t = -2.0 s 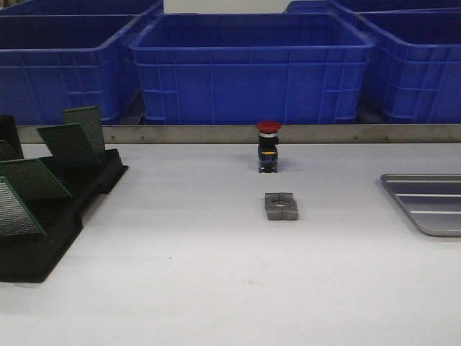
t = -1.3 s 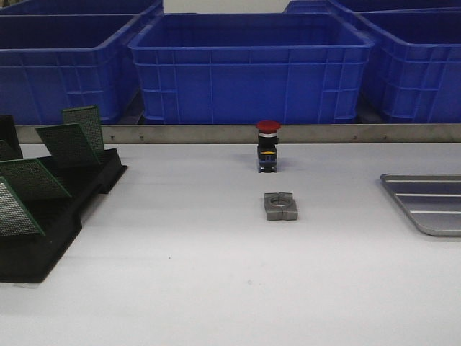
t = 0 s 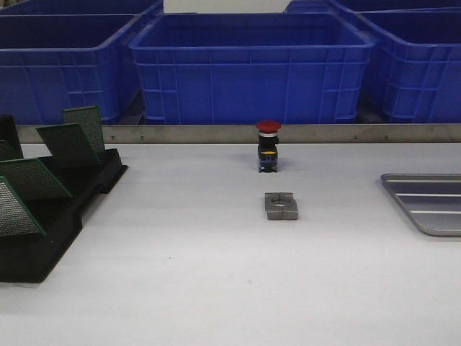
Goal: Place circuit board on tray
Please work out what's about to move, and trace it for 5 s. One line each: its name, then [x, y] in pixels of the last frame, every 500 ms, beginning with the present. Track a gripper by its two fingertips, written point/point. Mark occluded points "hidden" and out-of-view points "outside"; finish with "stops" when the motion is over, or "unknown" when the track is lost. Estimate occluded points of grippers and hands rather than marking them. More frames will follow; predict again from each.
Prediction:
robot's left gripper: outside outside outside [0, 141]/outside [8, 167]/outside [8, 166]/[5, 174] [2, 170]/[1, 172] outside [90, 94]/[90, 95] [215, 134]/[215, 135] [221, 137]/[221, 138]

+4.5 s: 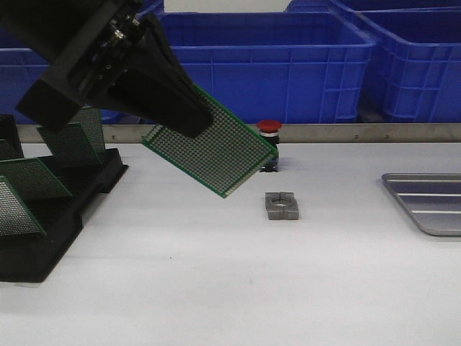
green perforated circuit board: [210, 141] [210, 141] [211, 141] [211, 141] [211, 141] [210, 141] [214, 138] [274, 122] [402, 119] [424, 175] [431, 203]
robot's left gripper: [215, 134]/[215, 135] [221, 137]/[221, 138] [221, 137]/[221, 138] [221, 137]/[221, 138] [221, 137]/[221, 138] [221, 137]/[221, 138] [225, 118]/[226, 140] [219, 92]/[228, 138] [219, 90]/[228, 135] [219, 90]/[228, 135] [206, 91]/[211, 140]
robot's right gripper: outside outside outside [367, 104]/[398, 94] [227, 157]/[255, 127] [210, 181]/[228, 165] [208, 179]/[209, 178] [272, 152]/[273, 152] [423, 149]/[424, 149] [441, 197]/[448, 198] [438, 178]/outside

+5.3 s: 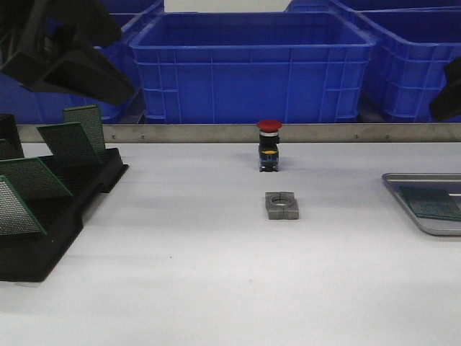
green perforated circuit board: [69, 146] [69, 146] [69, 146] [69, 146] [69, 147] [63, 139] [77, 107] [166, 94] [257, 89] [305, 89] [353, 88]
robot's left gripper: [134, 56]/[142, 97] [43, 44]/[60, 81] [73, 78]/[80, 114] [91, 125]/[90, 153] [92, 140]/[92, 149] [89, 141]/[88, 142] [74, 94]/[74, 94] [179, 81]/[179, 82] [257, 80]/[257, 81] [260, 76]/[260, 79] [246, 67]/[243, 100]
robot's right gripper: [444, 119]/outside [434, 94]/outside [434, 94]/outside [435, 94]/outside [435, 94]/outside [435, 94]/outside [419, 91]/[458, 96] [318, 97]/[340, 89] [254, 126]/[275, 103] [260, 120]/[260, 119] [315, 114]/[315, 113]

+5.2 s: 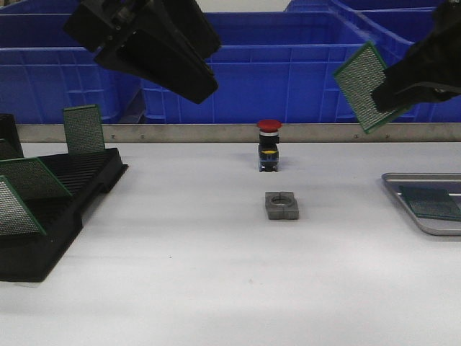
green perforated circuit board: [372, 88] [403, 150] [427, 200] stops
robot's left gripper: [229, 65]/[226, 97] [227, 66]/[223, 97] [227, 66]/[223, 97] [134, 50]/[133, 63] outside outside stops
robot's right gripper: [373, 107]/[374, 107] [441, 166]/[444, 166] [444, 168]/outside [458, 67]/outside outside outside stops

